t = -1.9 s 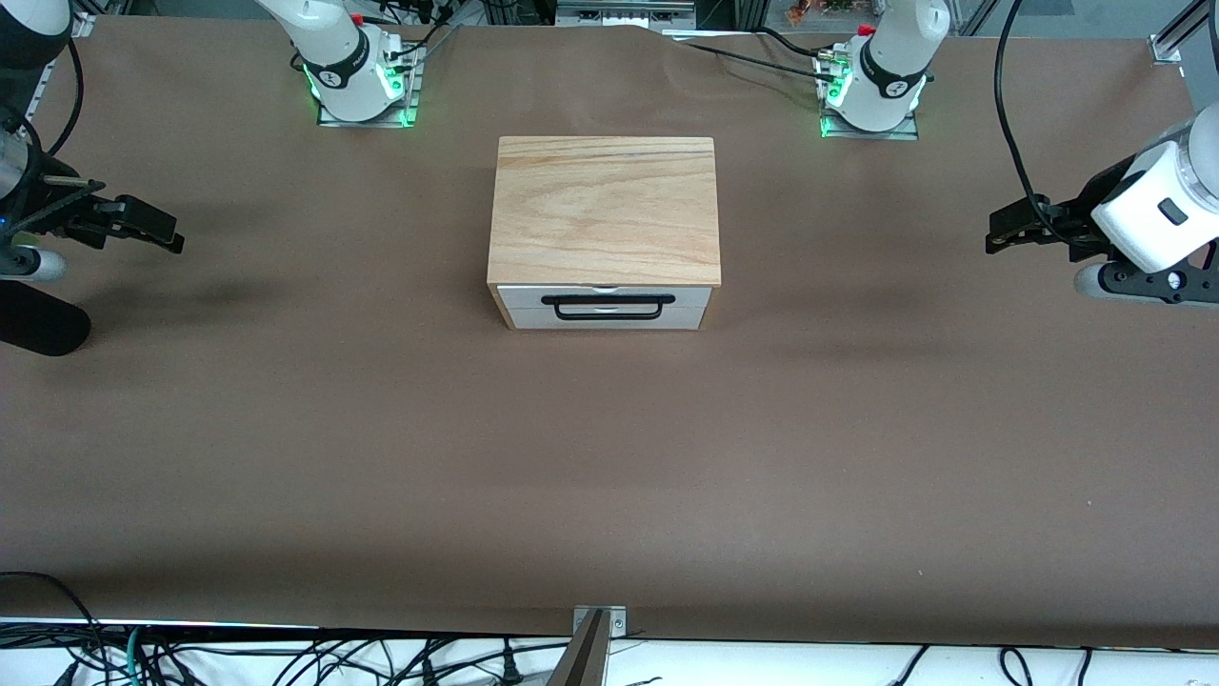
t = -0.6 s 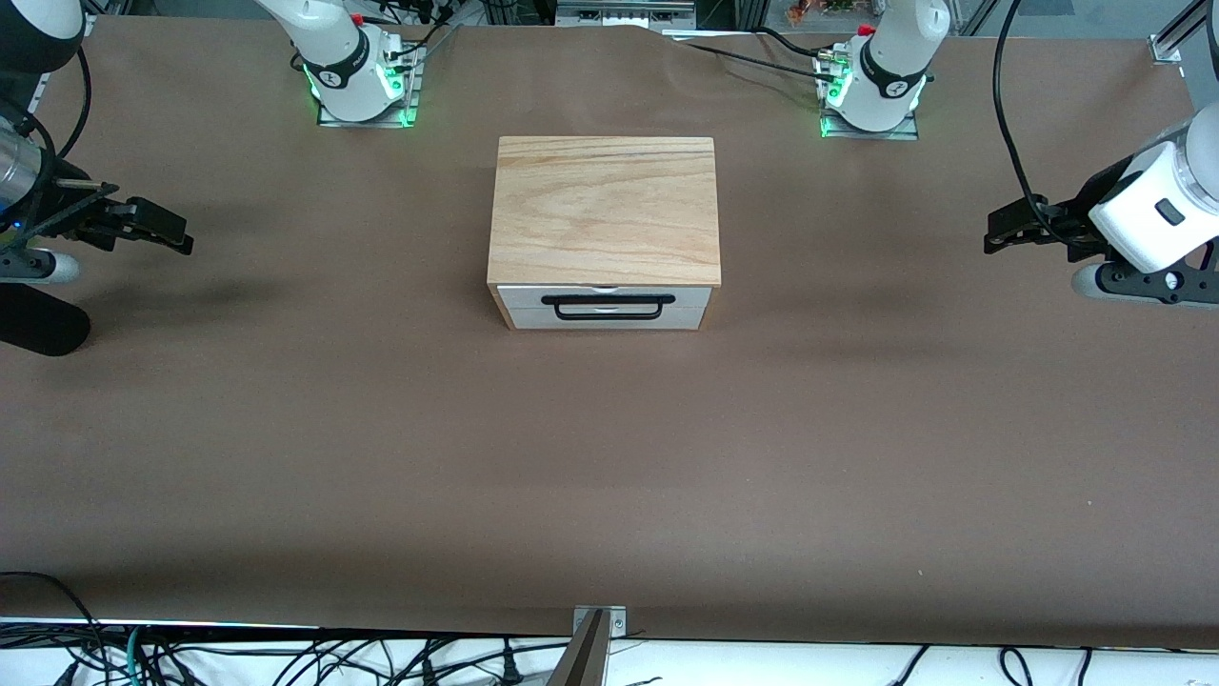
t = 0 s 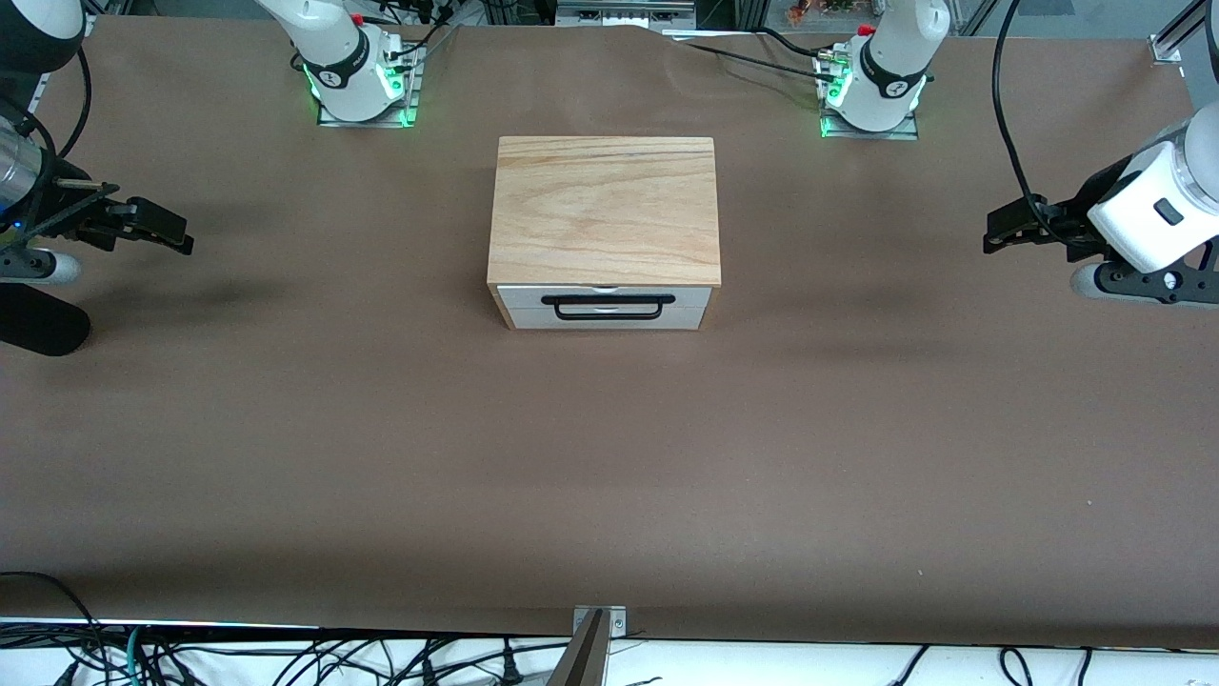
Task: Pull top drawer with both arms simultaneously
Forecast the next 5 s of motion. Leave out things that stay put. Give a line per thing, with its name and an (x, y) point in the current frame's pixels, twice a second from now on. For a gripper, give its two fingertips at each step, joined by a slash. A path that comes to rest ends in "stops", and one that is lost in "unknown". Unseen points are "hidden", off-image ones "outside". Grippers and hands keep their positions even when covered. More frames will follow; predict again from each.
robot's left gripper: (987, 245)/(1063, 253) (987, 245)/(1063, 253) (972, 255)/(1046, 263) (908, 295)/(972, 306) (815, 335)/(860, 350) (737, 348)/(761, 364) (697, 333)/(713, 348) (664, 308)/(678, 325) (656, 295)/(666, 314) (648, 303)/(652, 312) (635, 301)/(639, 309)
robot's right gripper: (116, 244)/(186, 247) (119, 243)/(189, 246) (180, 237)/(245, 233) (287, 269)/(331, 256) (375, 314)/(398, 303) (464, 349)/(475, 339) (523, 339)/(524, 320) (547, 330)/(548, 316) (555, 324)/(556, 314) (561, 319)/(563, 309) (563, 316)/(563, 310)

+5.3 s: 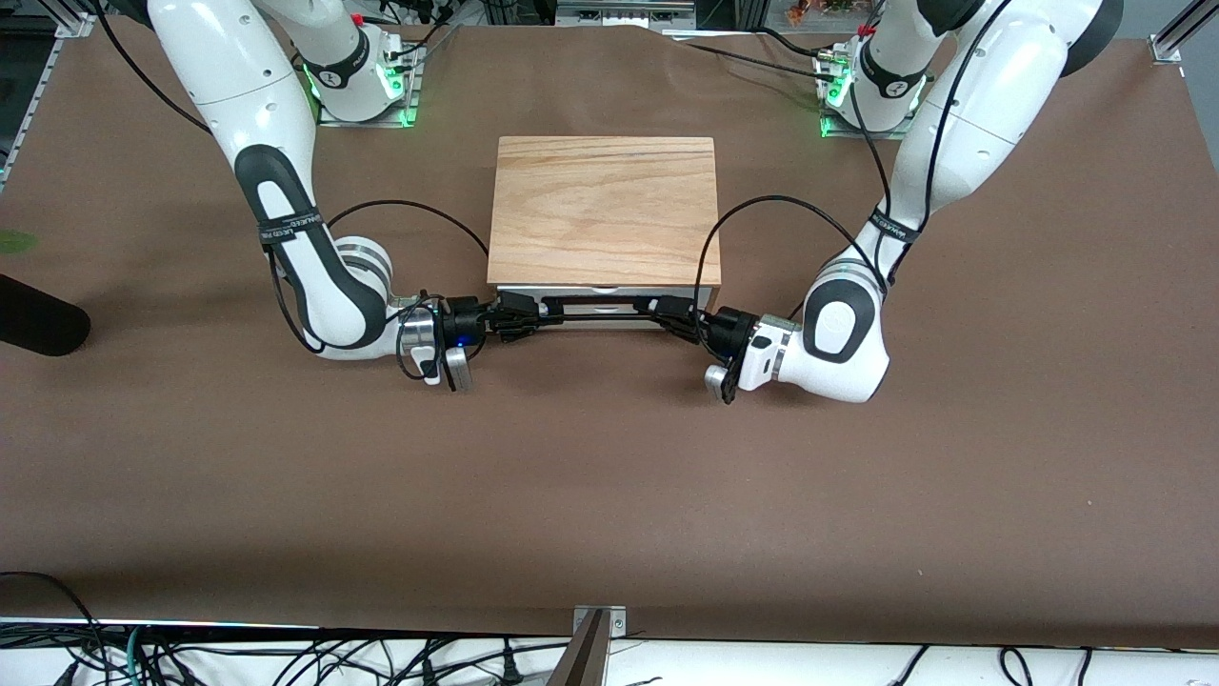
wooden drawer with white front: (606, 248) (606, 248) (606, 253) (606, 267) (605, 285) (604, 309) (604, 328) (604, 337) stops
robot's left gripper: (635, 302)/(639, 309) (637, 305)/(639, 309) (638, 312)/(640, 316) (642, 332)/(645, 337) (642, 348)/(645, 352) (643, 373)/(646, 377) (641, 390)/(644, 394) (640, 398)/(644, 402) (642, 401)/(649, 408) (643, 402)/(653, 412) (644, 402)/(659, 414)
robot's right gripper: (563, 316)/(563, 310) (563, 316)/(563, 310) (562, 318)/(563, 312) (561, 337)/(562, 333) (561, 352)/(562, 348) (561, 378)/(562, 375) (558, 394)/(559, 391) (557, 401)/(558, 398) stops

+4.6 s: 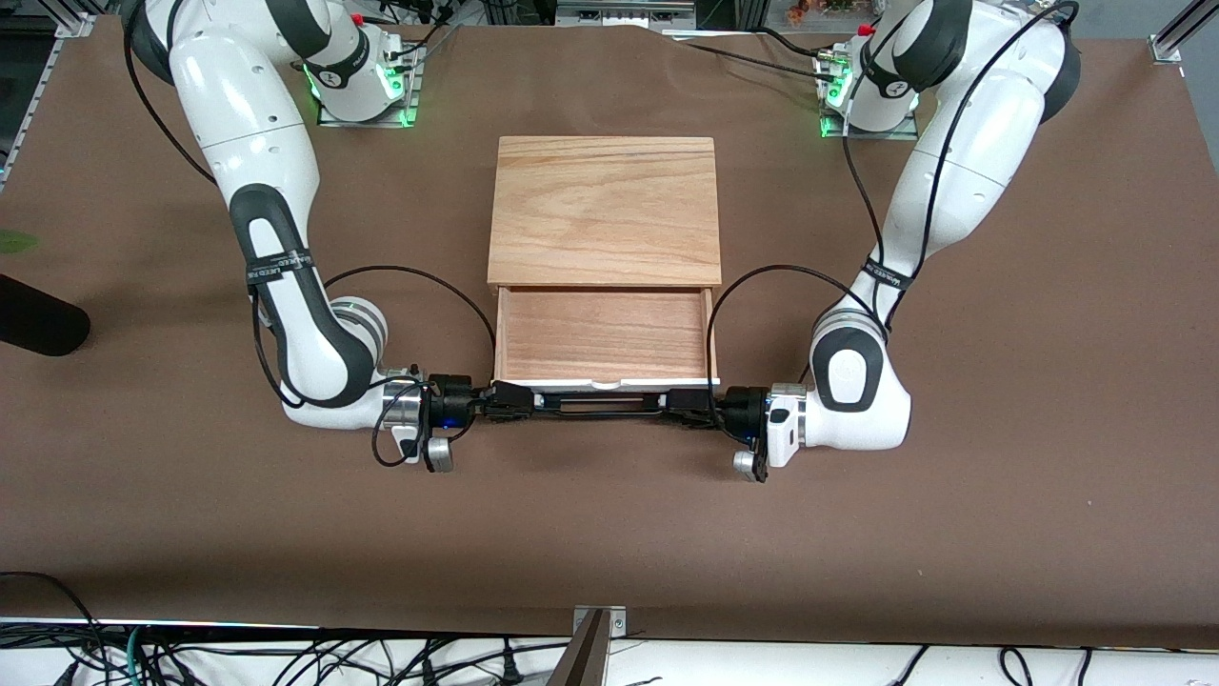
robot's left gripper: (643, 402)/(656, 414) (643, 403)/(658, 414) (642, 397)/(656, 409) (650, 396)/(663, 409) (684, 387)/(693, 403) (692, 381)/(706, 401) (727, 375)/(747, 401) (777, 379)/(807, 411) (833, 389)/(869, 423) (917, 387)/(967, 426) (997, 360)/(1065, 400)
robot's right gripper: (558, 407)/(560, 403) (558, 408)/(560, 405) (557, 410)/(559, 406) (551, 423)/(554, 415) (536, 433)/(543, 414) (479, 442)/(505, 416) (386, 453)/(430, 413) (250, 407)/(309, 362) (144, 334)/(215, 295) (135, 247)/(208, 248) (126, 225)/(190, 245)

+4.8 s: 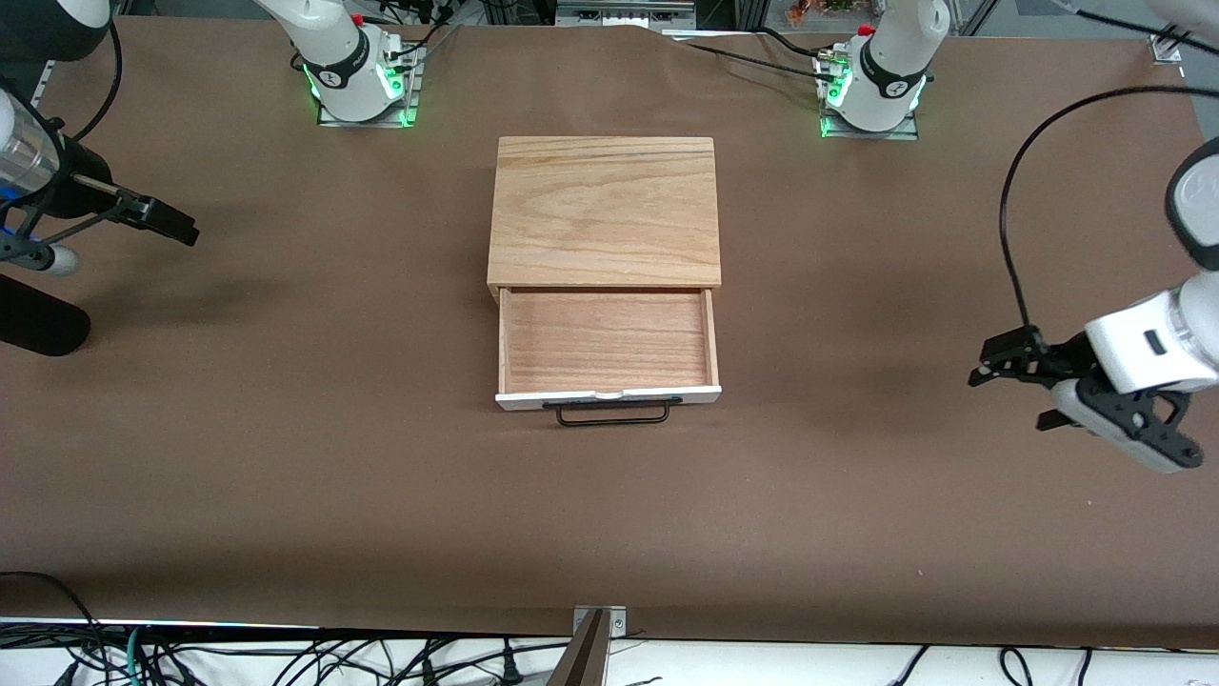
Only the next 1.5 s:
robot's left gripper: (973, 380)/(1034, 419) (1014, 309)/(1087, 335) (1009, 264)/(1081, 284) (1002, 246)/(1075, 252)

